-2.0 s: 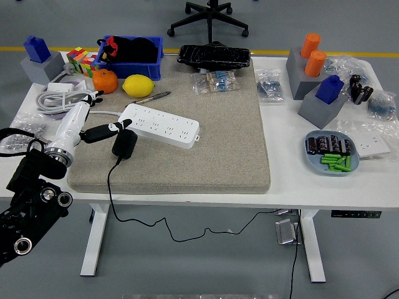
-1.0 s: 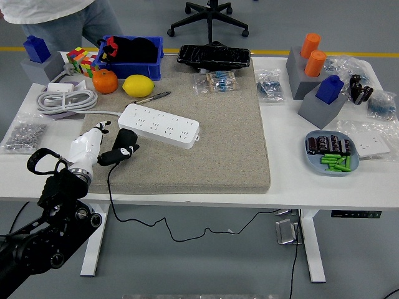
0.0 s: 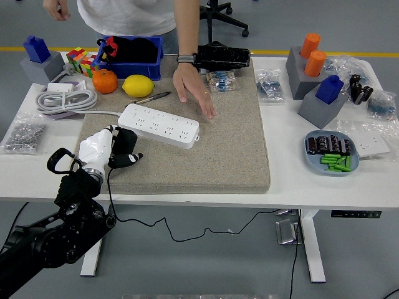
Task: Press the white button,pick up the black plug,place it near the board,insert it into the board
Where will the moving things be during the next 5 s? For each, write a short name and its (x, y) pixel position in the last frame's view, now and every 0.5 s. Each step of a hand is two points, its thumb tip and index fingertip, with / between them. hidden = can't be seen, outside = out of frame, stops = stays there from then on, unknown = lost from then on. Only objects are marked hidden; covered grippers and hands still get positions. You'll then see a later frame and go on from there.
black plug: (125, 144) (125, 144) (126, 145) (127, 145) (129, 142) (136, 133) (151, 125) (160, 126) (165, 127) (164, 130) (161, 131)
robot hand: (142, 155)/(120, 129) (139, 156)/(121, 129) (143, 151)/(123, 126) (141, 150)/(124, 131) (141, 145)/(125, 129) (148, 136)/(131, 119) (163, 129)/(147, 111) (172, 130)/(157, 112) (175, 131)/(161, 113) (174, 135)/(160, 116) (171, 136)/(158, 117)
human hand on the left: (67, 17)/(65, 20) (110, 69)/(110, 83) (125, 100)/(125, 111) (118, 111)/(117, 118) stops
human hand on the right: (184, 101)/(205, 114) (192, 119)/(204, 135) (193, 120)/(201, 133) stops

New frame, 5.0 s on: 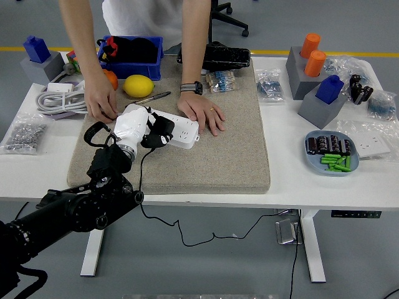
robot hand: (171, 136)/(158, 117) (173, 138)/(160, 118) (176, 138)/(160, 118) (184, 136)/(164, 116) (188, 129)/(166, 109) (185, 116)/(161, 89) (175, 129)/(167, 99) (168, 144)/(171, 119) (168, 150)/(172, 125) stops

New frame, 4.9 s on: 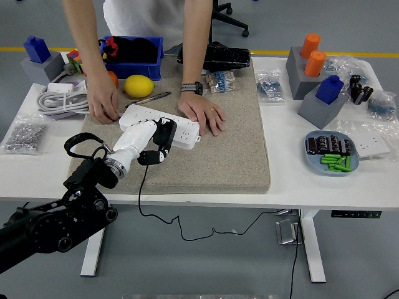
robot hand: (166, 148)/(172, 123) (172, 146)/(175, 121) (175, 144)/(176, 120) (178, 141)/(182, 117) (165, 135)/(162, 99) (139, 127)/(143, 107) (128, 122)/(136, 114) (130, 118)/(138, 114) (128, 119)/(136, 115) (127, 120)/(134, 115) (129, 116)/(137, 113)

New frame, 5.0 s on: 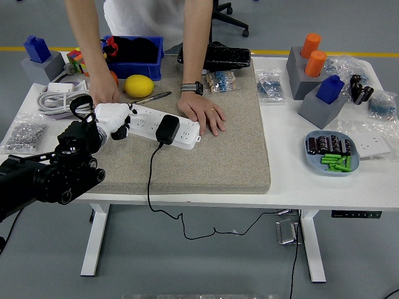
robot hand: (129, 116)/(137, 113) (130, 95)/(139, 88) (130, 95)/(120, 70) (99, 54)/(75, 39) (75, 54)/(51, 41) (59, 52)/(38, 43) (49, 50)/(29, 42) (46, 50)/(27, 42) stops
human hand on the left: (118, 110)/(116, 117) (118, 110)/(115, 119) (118, 84)/(113, 97) outside outside outside outside outside outside outside outside
human hand on the right: (195, 120)/(201, 135) (195, 120)/(201, 135) (196, 120)/(201, 135) (188, 44)/(196, 57) outside outside outside outside outside outside outside

